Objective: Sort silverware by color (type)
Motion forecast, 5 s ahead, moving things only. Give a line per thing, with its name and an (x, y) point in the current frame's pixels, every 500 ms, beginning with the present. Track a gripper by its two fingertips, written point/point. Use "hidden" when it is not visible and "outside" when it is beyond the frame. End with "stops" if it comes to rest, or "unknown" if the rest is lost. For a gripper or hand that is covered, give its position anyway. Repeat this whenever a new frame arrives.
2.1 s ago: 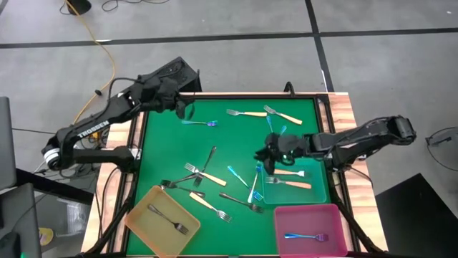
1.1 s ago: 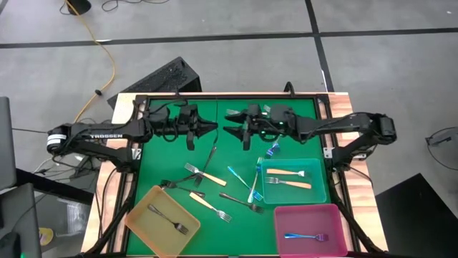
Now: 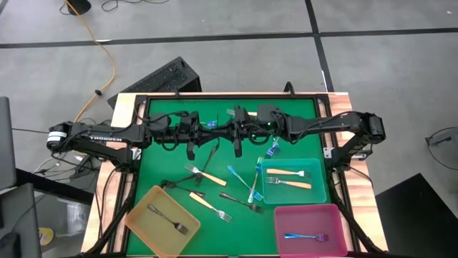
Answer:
dark metal fork: (218, 129) (213, 148) (207, 167) (189, 191) (176, 206) (177, 206) (177, 206) (178, 208) (179, 211) stops
robot's left gripper: (219, 134)/(219, 134) (209, 136)/(210, 139) (194, 126)/(195, 129) (182, 118)/(183, 120) (177, 122)/(178, 125) (174, 127)/(175, 130) stops
robot's right gripper: (211, 133)/(211, 132) (219, 135)/(219, 134) (206, 164)/(206, 163) (183, 198)/(182, 197) (163, 217)/(163, 217) (171, 213)/(171, 212) (174, 210)/(174, 209) (174, 210)/(174, 209) stops

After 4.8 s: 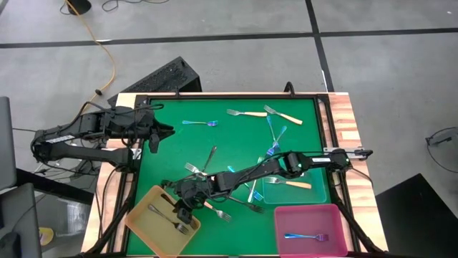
robot's left gripper: (173, 129)/(174, 132) (172, 129)/(174, 132) (172, 130)/(173, 133) (171, 131)/(173, 134) (171, 131)/(172, 134) (181, 139)/(183, 141) (201, 129)/(203, 133) (198, 118)/(199, 126) stops
robot's right gripper: (172, 211)/(174, 206) (172, 212)/(175, 205) (173, 212)/(174, 205) (171, 206)/(172, 199) (211, 172)/(212, 166) (244, 164)/(245, 158) (257, 192)/(257, 185) (258, 197)/(259, 189) (251, 180)/(253, 173) (249, 174)/(252, 167) (249, 174)/(252, 167)

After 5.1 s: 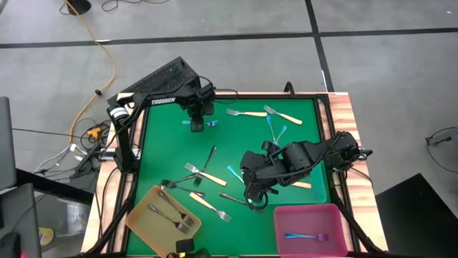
iridescent blue fork: (200, 123) (200, 123) (200, 123) hidden hidden hidden (216, 125) stops
robot's left gripper: (199, 117)/(199, 123) (216, 109)/(217, 110) (221, 116)/(224, 123) (214, 118)/(219, 126) (212, 119)/(217, 127) (215, 125)/(215, 125) (219, 136)/(219, 136) (223, 160)/(223, 160) (206, 143)/(206, 143) (179, 133)/(180, 138) (163, 132)/(164, 138)
robot's right gripper: (249, 174)/(252, 167) (250, 177)/(252, 170) (251, 180)/(253, 173) (250, 181)/(253, 174) (251, 183)/(253, 176) (250, 183)/(252, 176) (250, 186)/(253, 179) (251, 178)/(253, 171) (246, 149)/(248, 142) (217, 150)/(217, 137) (223, 147)/(221, 136)

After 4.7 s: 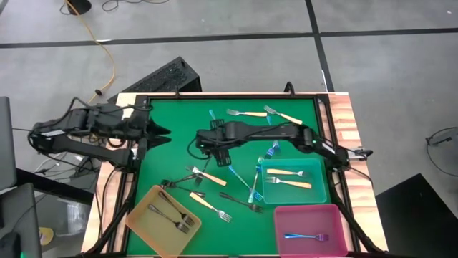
iridescent blue fork: (216, 125) (216, 125) (216, 125) (210, 138) (210, 138) (210, 138) (210, 138) (210, 139) (210, 140) (213, 135) (216, 126)
robot's left gripper: (171, 133)/(171, 140) (162, 130)/(164, 136) (161, 131)/(163, 137) (161, 129)/(163, 135) (160, 125)/(163, 130) (159, 127)/(161, 132) stops
robot's right gripper: (218, 149)/(216, 138) (221, 144)/(220, 133) (221, 142)/(221, 137) (222, 143)/(222, 143) (213, 142)/(213, 136) (218, 144)/(219, 135) (211, 141)/(212, 133) (210, 144)/(211, 136) (213, 143)/(213, 141) (215, 141)/(215, 140) (214, 126)/(214, 125)

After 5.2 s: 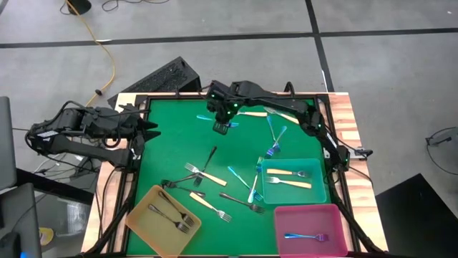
iridescent blue fork: (218, 121) (227, 138) (232, 164) (236, 179) (255, 175) (283, 174) (298, 196) (306, 216) (304, 227) stops
robot's left gripper: (158, 127)/(160, 133) (157, 125)/(160, 131) (158, 123)/(161, 129) (158, 121)/(161, 126) (159, 114)/(162, 119) (166, 115)/(170, 120) (170, 115)/(175, 120) stops
robot's right gripper: (217, 122)/(217, 122) (227, 140)/(227, 140) (234, 166)/(234, 166) (237, 178)/(237, 178) (254, 178)/(254, 178) (286, 177)/(286, 177) (297, 198)/(297, 198) (306, 216)/(306, 216) (305, 227)/(305, 227) (305, 230)/(305, 230) (304, 232)/(304, 230)

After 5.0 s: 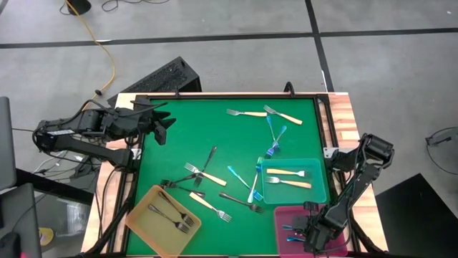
robot's left gripper: (170, 114)/(175, 119) (170, 115)/(175, 120) (171, 117)/(176, 122) (172, 120)/(176, 126) (173, 128)/(176, 135) (173, 130)/(176, 136) (170, 126)/(172, 133) (159, 119)/(161, 126) (157, 118)/(159, 125) (156, 114)/(159, 120) (155, 111)/(158, 117)
robot's right gripper: (304, 232)/(304, 230) (305, 233)/(305, 231) (306, 239)/(306, 232) (304, 240)/(304, 233) (297, 228)/(296, 221) (285, 215)/(283, 208) (263, 193)/(263, 187) (244, 152)/(245, 146) (241, 129)/(242, 123) (266, 134)/(267, 128) (253, 135)/(255, 130)

